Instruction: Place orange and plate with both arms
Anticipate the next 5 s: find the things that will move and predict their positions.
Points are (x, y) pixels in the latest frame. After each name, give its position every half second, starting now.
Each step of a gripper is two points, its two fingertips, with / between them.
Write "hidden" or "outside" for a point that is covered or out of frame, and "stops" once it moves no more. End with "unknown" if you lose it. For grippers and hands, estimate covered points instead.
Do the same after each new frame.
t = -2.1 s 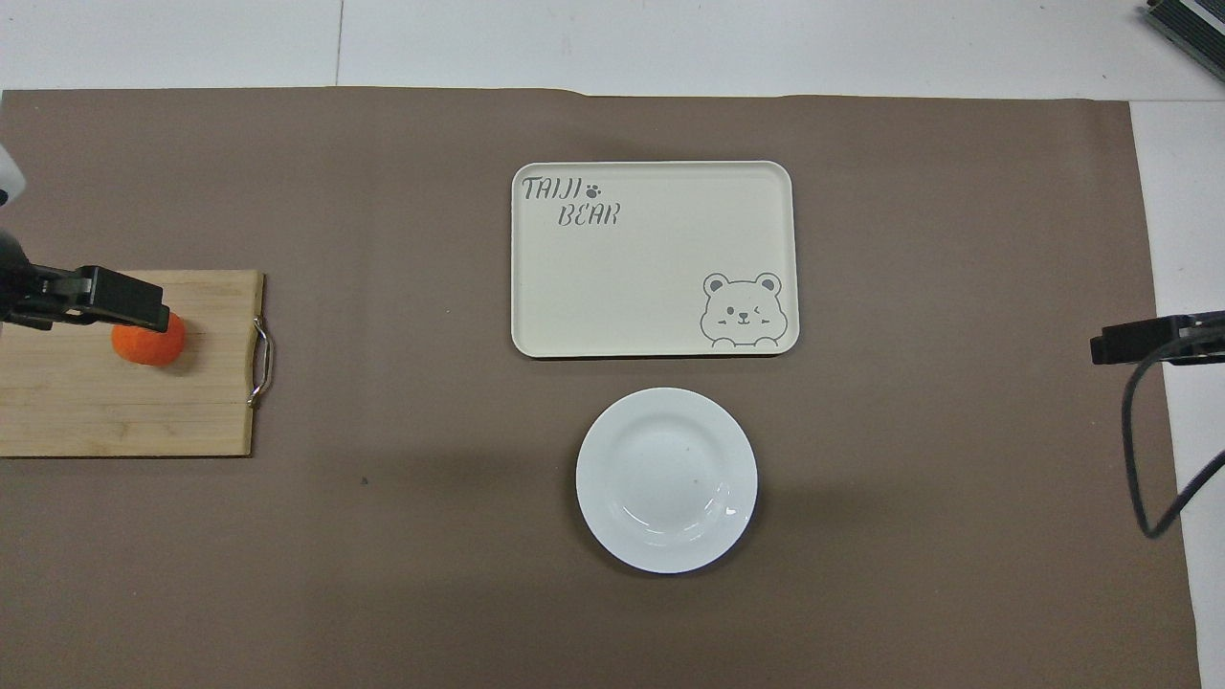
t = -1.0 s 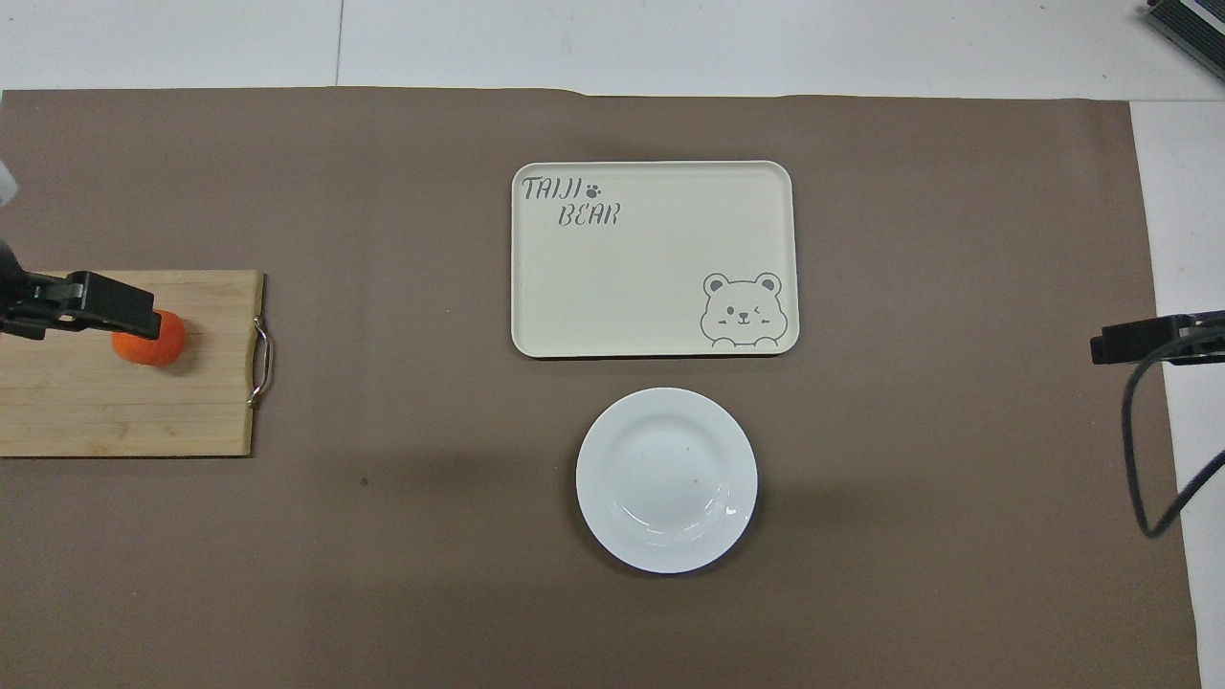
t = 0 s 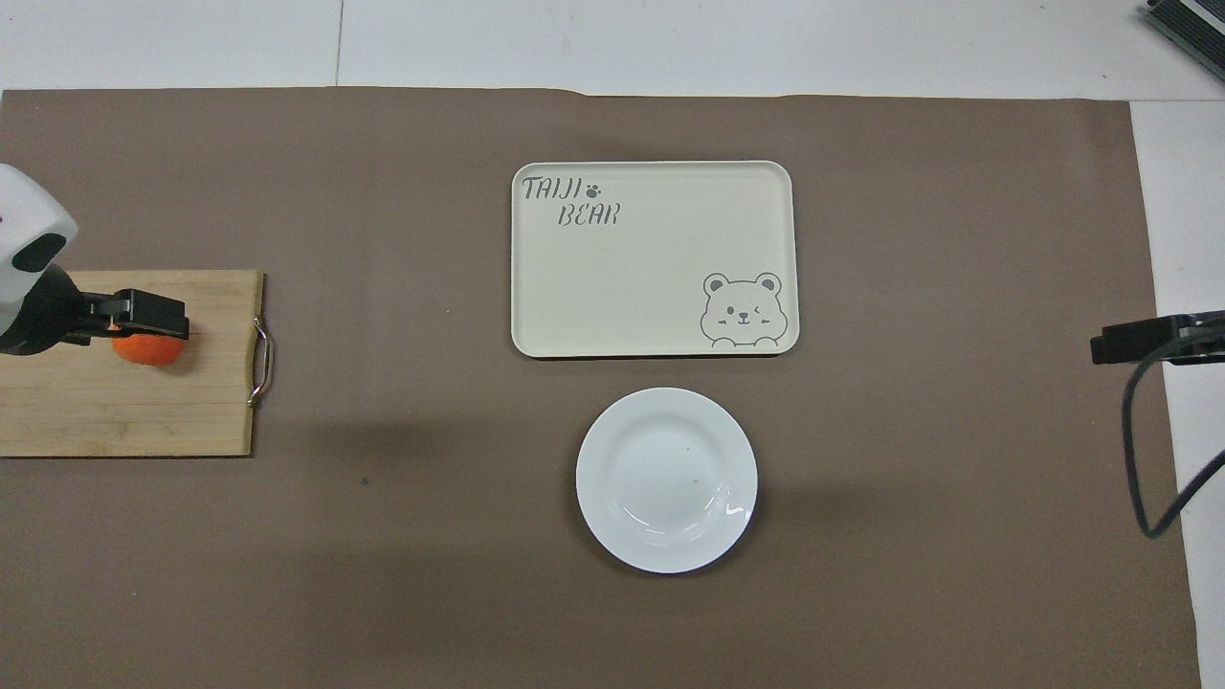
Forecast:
orange: (147, 337) (147, 337) (147, 337) (147, 337) (147, 337) (147, 337) (143, 334) (105, 322) (73, 317) (69, 316) (204, 318)
robot's left gripper: (178, 327)/(84, 333) (173, 324)/(85, 331) (145, 317)/(63, 319) (151, 311)/(75, 309) (175, 314)/(103, 313) (185, 331)/(119, 331) (181, 326)/(126, 327) (145, 310)/(86, 312) (111, 307)/(43, 310) (124, 306)/(50, 309) (256, 306)/(182, 310)

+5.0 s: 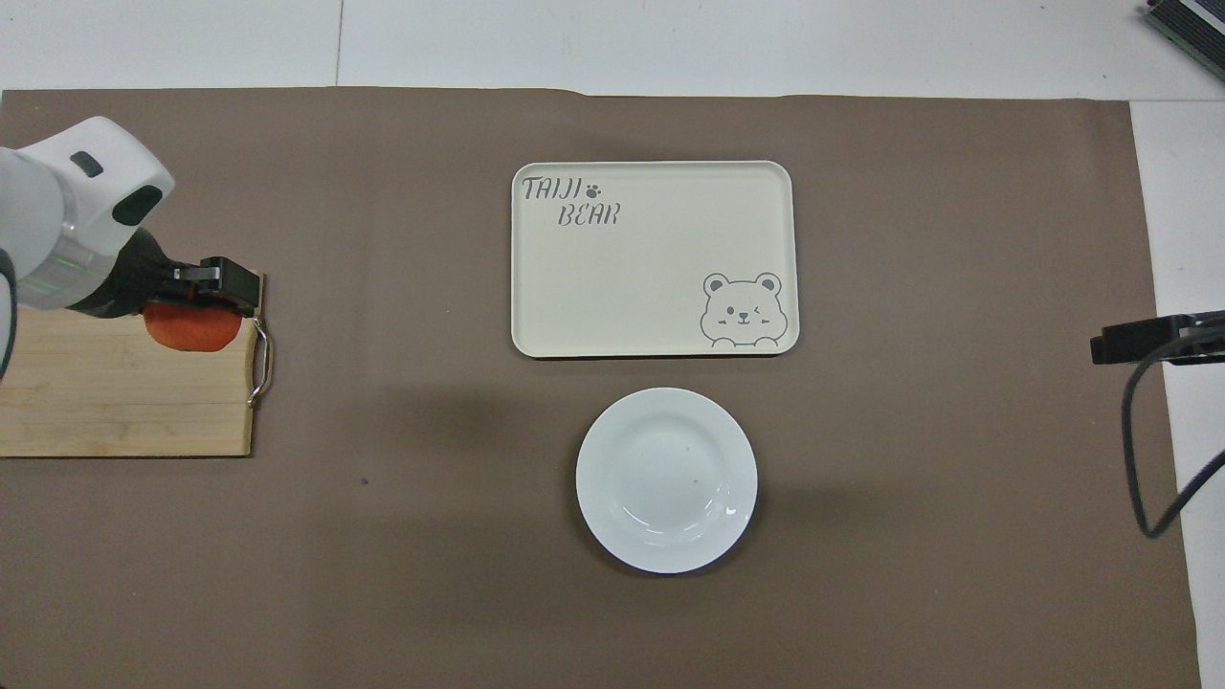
orange: (193, 316) (323, 347) (448, 401) (558, 436) (623, 452) (658, 474) (672, 484) stops
robot's left gripper: (245, 305)/(171, 309) (372, 333)/(298, 333) (490, 385)/(416, 386) (592, 418)/(528, 423) (655, 430)/(597, 441) (679, 460)/(623, 473) (698, 466)/(635, 481) (660, 400)/(593, 425) (577, 326)/(509, 350) (464, 271)/(387, 294) (356, 256)/(274, 274)

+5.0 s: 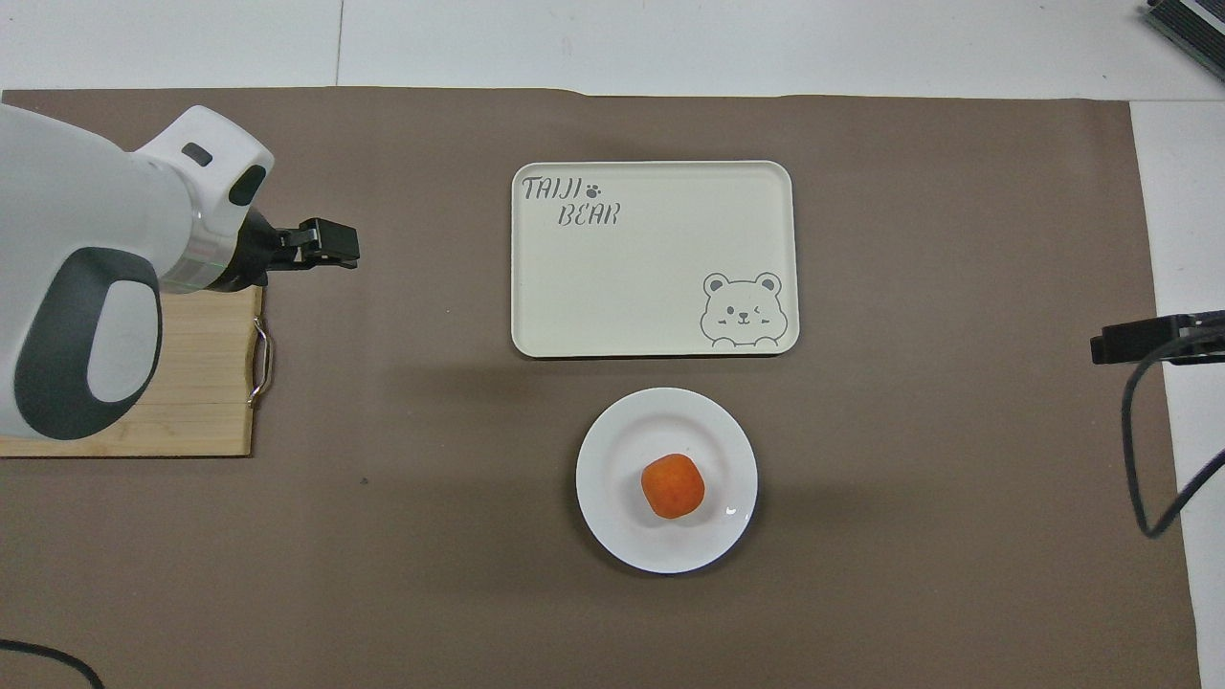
robot's left gripper: (347, 256)/(264, 273) (245, 276)/(154, 280) (190, 305)/(93, 305) (171, 318)/(70, 318) (159, 325)/(57, 323) stops
robot's right gripper: (1209, 346)/(1102, 350) (1209, 346)/(1102, 350) (1209, 346)/(1103, 350) (1209, 346)/(1103, 350) (1209, 347)/(1102, 351) (1077, 352)/(979, 372) (865, 406)/(797, 418) (807, 468)/(762, 480) (789, 477)/(754, 481) (772, 479)/(737, 480) (756, 479)/(721, 480)

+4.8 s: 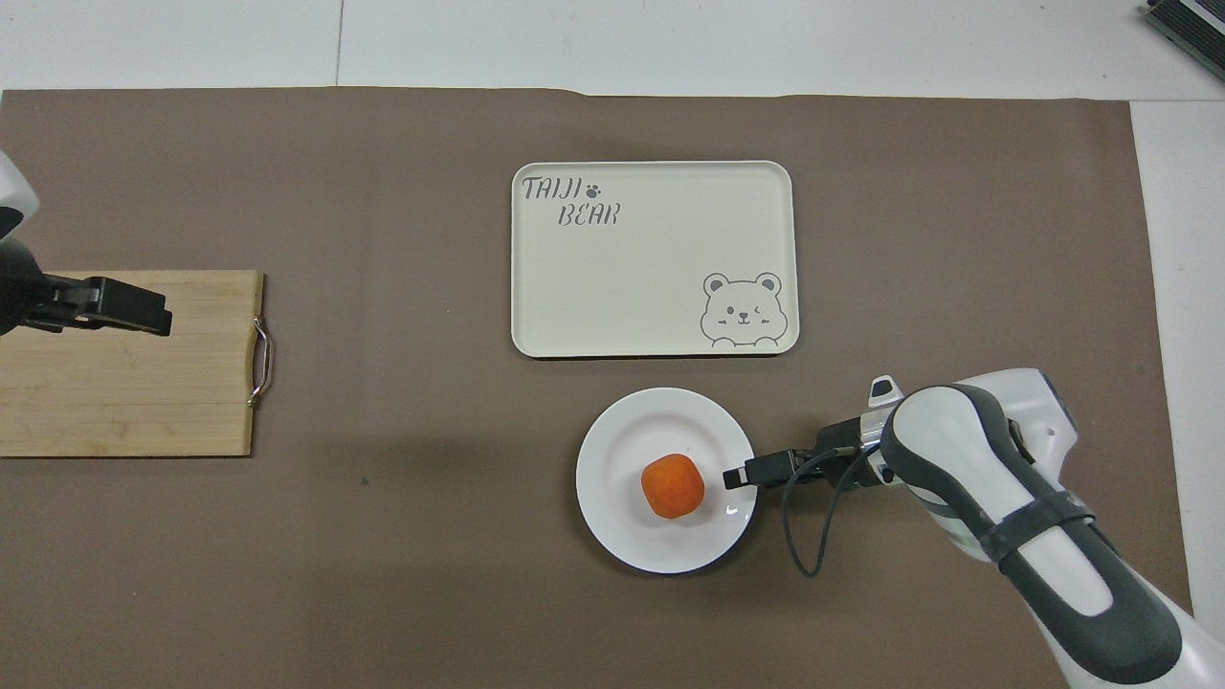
orange: (672, 484) (671, 484) (649, 483) (628, 434) (618, 339) (613, 255) (634, 235) (628, 254) (628, 262) stops
white round plate: (666, 478) (664, 478) (656, 476) (645, 434) (632, 336) (633, 257) (656, 237) (649, 255) stops
robot's right gripper: (763, 478)/(727, 479) (743, 480)/(724, 480) (733, 477)/(730, 477) (722, 444)/(720, 443) (707, 356)/(706, 355) (707, 270)/(705, 268) (727, 262)/(725, 261) (715, 282)/(714, 280) (720, 290)/(710, 284) (795, 274)/(749, 272) (900, 250)/(834, 262)

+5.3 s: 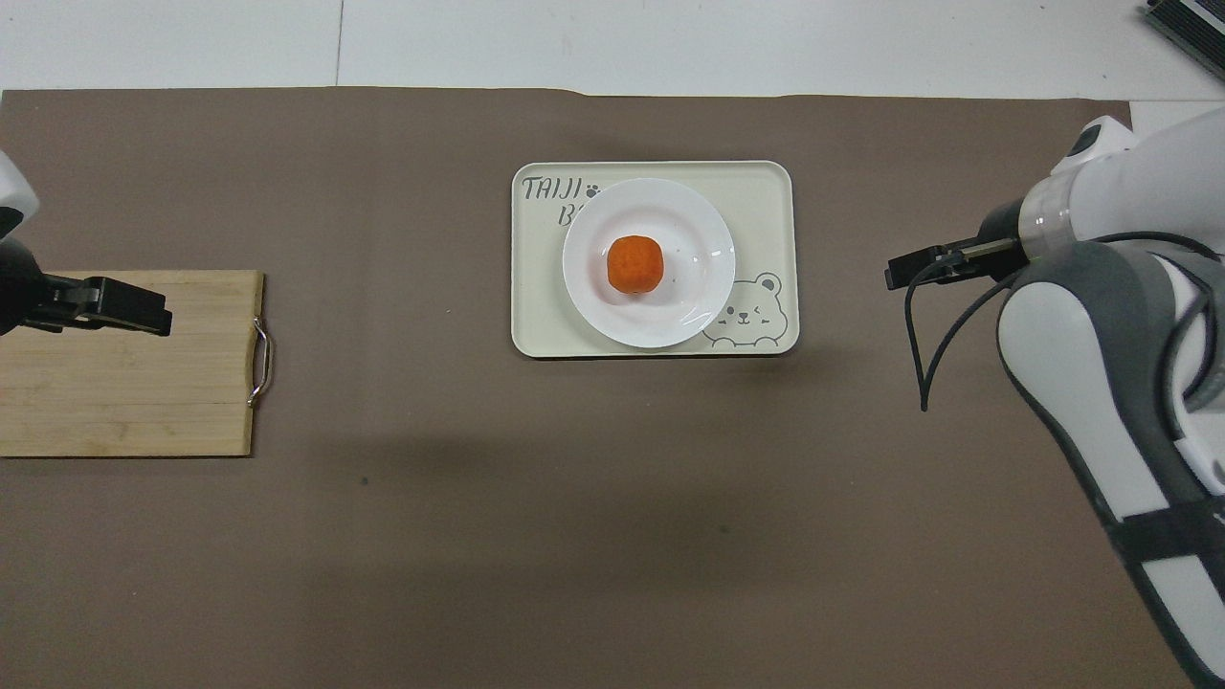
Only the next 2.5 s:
robot's right gripper: (964, 265)/(890, 277) (1090, 317)/(1003, 320) (1166, 343)/(1069, 344) (1188, 344)/(1088, 346) (1220, 350)/(1113, 354) (1222, 353)/(1113, 357)

